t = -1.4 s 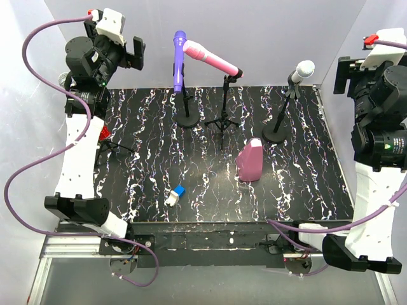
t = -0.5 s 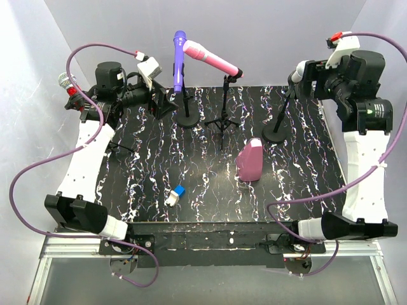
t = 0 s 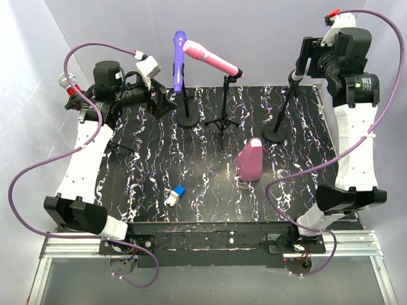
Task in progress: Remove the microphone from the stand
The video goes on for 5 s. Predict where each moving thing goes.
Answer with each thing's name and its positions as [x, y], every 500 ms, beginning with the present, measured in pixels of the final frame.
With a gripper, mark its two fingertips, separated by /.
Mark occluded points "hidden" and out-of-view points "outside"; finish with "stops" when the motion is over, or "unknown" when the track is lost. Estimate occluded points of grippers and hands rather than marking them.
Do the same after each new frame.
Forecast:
white microphone: [300, 74] [296, 77] [293, 79] [284, 85] [266, 97] [255, 103] [254, 100] [253, 98] [251, 97] [224, 100] [227, 107]
black round-base microphone stand: [281, 115] [279, 115] [278, 115] [269, 118] [248, 127] [238, 132] [236, 132] [235, 132] [226, 145] [216, 149] [218, 152]
robot's left gripper: [166, 88]/[179, 106] [166, 88]/[179, 105] [169, 89]/[181, 107] [178, 93]/[187, 111] [190, 98]/[196, 116] [215, 101]/[218, 120] [240, 102]/[240, 123] [247, 106]/[247, 117] [239, 106]/[242, 115] [218, 111]/[222, 120] [225, 100]/[228, 115]
robot's right gripper: [299, 63]/[321, 62] [297, 70]/[320, 71] [297, 78]/[312, 78] [283, 88]/[297, 83] [269, 104]/[279, 96] [256, 106]/[261, 95] [251, 103]/[254, 92] [249, 104]/[254, 89] [252, 95]/[258, 81] [252, 130]/[258, 112] [237, 141]/[241, 123]

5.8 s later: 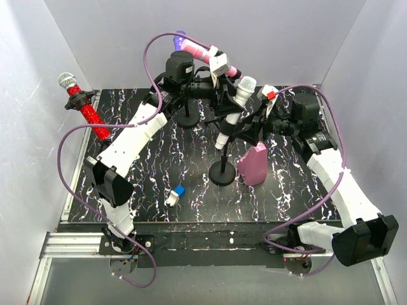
white microphone: [235, 112] [231, 110] [228, 108] [224, 107] [219, 106] [214, 105] [211, 105] [212, 105] [211, 104] [211, 103] [210, 101]
black round-base microphone stand: [225, 154] [222, 153] [220, 152] [218, 151] [216, 150] [214, 150] [212, 149] [211, 149] [210, 150] [209, 150] [207, 148]
robot's left gripper: [241, 95]/[244, 109] [234, 86]/[240, 103] [229, 97]/[234, 111] [231, 100]/[232, 107] [220, 101]/[220, 109] [221, 103]/[220, 111] [221, 103]/[219, 112] [222, 102]/[221, 110] [222, 103]/[221, 111] [222, 102]/[221, 109] [221, 99]/[220, 106]
robot's right gripper: [234, 133]/[241, 121] [227, 132]/[229, 129] [229, 139]/[231, 136] [230, 143]/[238, 133] [223, 141]/[230, 125] [214, 132]/[218, 114] [211, 129]/[213, 118] [212, 129]/[214, 118] [211, 131]/[213, 119] [210, 131]/[213, 119] [208, 135]/[211, 120]

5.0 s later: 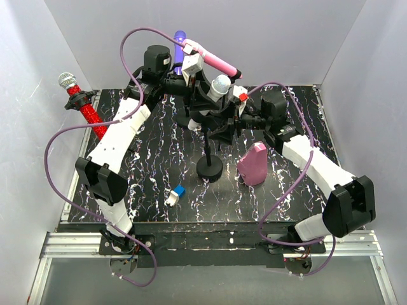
white microphone: [211, 101] [210, 102] [208, 102] [205, 100] [204, 100] [203, 101] [203, 102] [203, 102] [203, 98] [204, 78] [197, 60]
black round-base microphone stand: [207, 147] [206, 148] [206, 147] [199, 141] [199, 142] [199, 144] [198, 145] [200, 145] [200, 145] [200, 143] [200, 141]
robot's left gripper: [221, 98]/[220, 106] [220, 99]/[219, 107] [219, 100]/[218, 107] [217, 98]/[217, 107] [217, 98]/[216, 106] [215, 98]/[215, 106] [215, 100]/[214, 108] [215, 100]/[214, 108] [214, 96]/[213, 104] [218, 75]/[217, 84] [206, 50]/[211, 59]
robot's right gripper: [208, 135]/[211, 119] [208, 133]/[210, 122] [206, 135]/[209, 121] [206, 130]/[206, 130] [208, 134]/[212, 119] [206, 129]/[210, 113] [209, 125]/[213, 106] [201, 128]/[203, 113] [202, 125]/[202, 119] [203, 124]/[205, 115] [204, 124]/[209, 108]

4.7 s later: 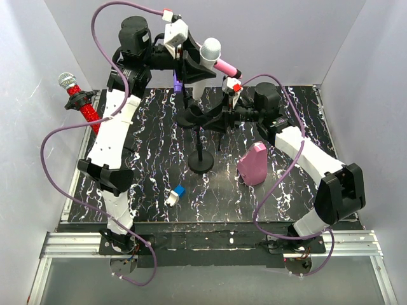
white microphone: [205, 67] [191, 55] [184, 50] [189, 56] [209, 55] [265, 65] [298, 118] [295, 150] [294, 156] stops
robot's left gripper: [217, 63]/[217, 73] [195, 43]/[202, 49] [186, 39]/[194, 41] [195, 48]/[202, 50] [192, 47]/[211, 57] [191, 52]/[207, 77] [177, 78]/[195, 99] [170, 96]/[190, 112] [169, 105]/[187, 122] [171, 110]/[186, 132] [174, 128]/[185, 149]
robot's right gripper: [202, 125]/[205, 115] [204, 104]/[211, 87] [181, 79]/[194, 65] [182, 68]/[194, 58] [190, 70]/[197, 64] [270, 56]/[279, 52] [292, 133]/[299, 131] [292, 156]/[299, 156] [291, 160]/[298, 160] [287, 158]/[303, 157] [272, 109]/[286, 101]

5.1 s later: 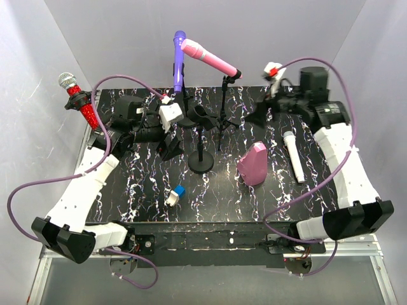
black round-base microphone stand: [200, 141] [200, 141] [200, 141] [201, 141] [200, 141] [195, 141] [194, 153] [194, 154] [195, 153] [195, 150] [198, 151]
robot's left gripper: [175, 130]/[185, 151] [168, 136]/[181, 157] [180, 139]/[192, 154] [196, 141]/[203, 150] [205, 145]/[208, 150] [188, 145]/[192, 150] [192, 145]/[199, 154] [198, 162]/[198, 165] [196, 145]/[201, 153] [196, 152]/[198, 159] [195, 149]/[198, 154]
robot's right gripper: [245, 117]/[254, 103] [203, 120]/[209, 104] [202, 120]/[203, 113] [204, 123]/[205, 117] [206, 121]/[208, 115] [226, 125]/[229, 123] [226, 138]/[228, 135] [225, 141]/[227, 137] [230, 134]/[232, 134] [230, 136]/[232, 134] [232, 132]/[235, 132]

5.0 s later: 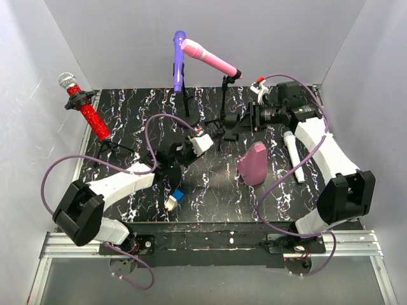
robot's left gripper: [195, 148]/[198, 153] [197, 145]/[203, 156] [201, 159]/[203, 164] [195, 143]/[203, 152] [203, 156]/[204, 161] [202, 155]/[205, 160] [202, 142]/[207, 150] [209, 156]/[209, 161] [209, 156]/[209, 161] [208, 156]/[209, 160] [202, 142]/[211, 156]
robot's right gripper: [232, 131]/[235, 131] [235, 132]/[237, 130] [236, 130]/[238, 128] [240, 128]/[242, 128] [237, 132]/[239, 129] [240, 132]/[242, 131] [239, 133]/[241, 132] [239, 137]/[241, 135] [235, 135]/[238, 133] [233, 131]/[235, 129] [232, 128]/[235, 127]

